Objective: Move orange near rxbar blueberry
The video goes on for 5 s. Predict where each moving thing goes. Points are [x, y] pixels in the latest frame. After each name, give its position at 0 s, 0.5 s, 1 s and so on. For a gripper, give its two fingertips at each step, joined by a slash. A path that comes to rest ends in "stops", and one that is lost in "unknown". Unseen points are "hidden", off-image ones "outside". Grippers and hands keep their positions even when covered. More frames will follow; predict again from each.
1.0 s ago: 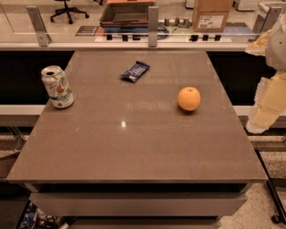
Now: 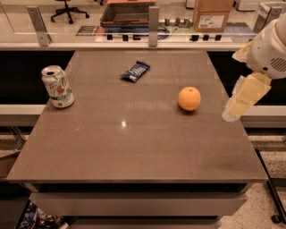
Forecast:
robot gripper with yellow fingers: [227, 118]/[233, 56] [216, 116]/[229, 63] [209, 115]/[227, 68] [200, 117]/[217, 75] [192, 119]/[207, 78] [186, 119]/[200, 80] [179, 117]/[192, 83] [175, 114]/[186, 86] [173, 110]/[183, 89] [173, 107]/[181, 89] [173, 106]/[181, 89]

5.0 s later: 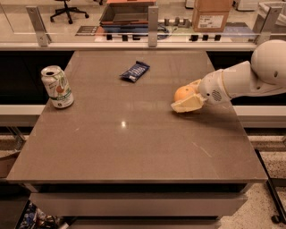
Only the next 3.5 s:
orange: [185, 98] [180, 83] [176, 68] [170, 57] [162, 52] [158, 57] [156, 61] [156, 61]
robot gripper with yellow fingers: [173, 106]/[181, 89] [169, 91]/[176, 75] [164, 76]/[172, 61] [159, 64]/[167, 51] [151, 58]/[159, 47] [147, 63]/[155, 51] [146, 65]/[153, 54] [146, 65]/[153, 54]

